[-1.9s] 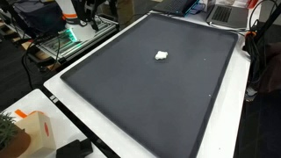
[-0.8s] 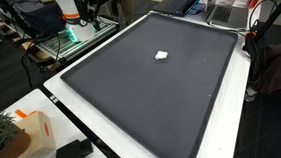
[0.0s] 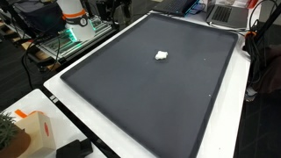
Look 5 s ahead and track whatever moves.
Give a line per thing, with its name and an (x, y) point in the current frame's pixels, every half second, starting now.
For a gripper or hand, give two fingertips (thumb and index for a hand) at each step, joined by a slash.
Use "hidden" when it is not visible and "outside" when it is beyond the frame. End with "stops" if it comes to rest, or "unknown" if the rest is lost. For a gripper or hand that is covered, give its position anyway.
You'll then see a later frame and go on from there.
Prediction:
gripper: (115, 29)/(128, 19) (122, 25)/(135, 15) (139, 20)/(152, 11) (141, 21)/(155, 11) (148, 26)/(161, 16) (141, 32)/(155, 25) (142, 31)/(156, 25) (145, 30)/(158, 23) (144, 30)/(158, 24) (144, 30)/(157, 25) (146, 32)/(160, 27)

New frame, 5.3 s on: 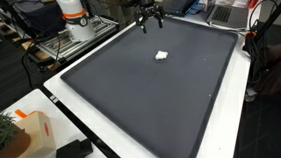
gripper: (146, 34)/(160, 29) (147, 34)/(161, 29) (149, 36)/(162, 30) (147, 42)/(157, 35) (154, 26)/(167, 19) (152, 26)/(164, 20) (151, 27)/(162, 20) (160, 34)/(171, 26) (165, 38)/(176, 30) (173, 45)/(182, 37) (173, 45)/(182, 36)

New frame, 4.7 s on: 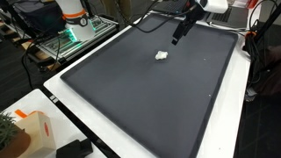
gripper: (174, 44)/(183, 36) (173, 46)/(182, 36) (171, 49)/(180, 41) (170, 56)/(178, 48) (166, 56)/(175, 48) (165, 54)/(173, 46) (171, 49)/(180, 41) (169, 40)/(181, 31) (165, 35)/(178, 25) (157, 40)/(170, 31) (140, 38)/(153, 30)

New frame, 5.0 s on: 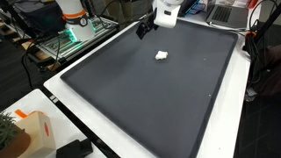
gripper: (140, 38)/(153, 30) (145, 46)/(158, 37) (148, 50)/(161, 41) (149, 43)/(163, 34) (157, 39)/(169, 29) (152, 25)/(162, 16) (152, 26)/(163, 18) (146, 23)/(157, 15) (142, 7)/outside (141, 6)/outside outside

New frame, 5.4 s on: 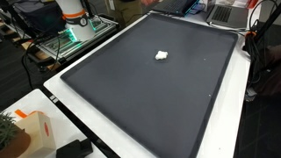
white dough scraper with markers: hidden hidden hidden hidden (150, 8) (154, 10) (153, 19) (154, 23) (161, 27) (162, 32) (162, 37)
human hand: (142, 2)/(147, 5) (149, 1)/(153, 3) outside outside outside outside outside outside outside outside outside
gripper: outside outside outside outside (146, 5)/(147, 5) (151, 8)/(151, 7) (151, 20)/(151, 19) (149, 23)/(150, 22) (159, 26)/(159, 25) (160, 34)/(160, 34) (159, 37)/(159, 36)

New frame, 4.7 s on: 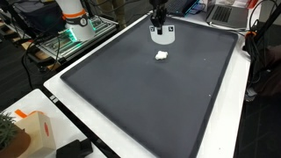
white dough lump: (161, 55) (161, 55) (161, 55) (161, 55) (161, 55) (162, 55) (161, 55) (161, 56) (166, 57) (177, 60) (169, 57)
white dough scraper with markers: (162, 34) (161, 38) (160, 42) (159, 44) (160, 47) (162, 46) (162, 46) (163, 46) (167, 47) (176, 49) (161, 44)
gripper: (160, 34)/(160, 34) (159, 38)/(159, 37) (158, 42)/(158, 42) (158, 43)/(158, 43) (159, 46)/(159, 45) (160, 46)/(160, 45) (159, 46)/(159, 46) (159, 45)/(159, 45) (164, 46)/(164, 46) (173, 48)/(173, 48) (158, 44)/(158, 43)

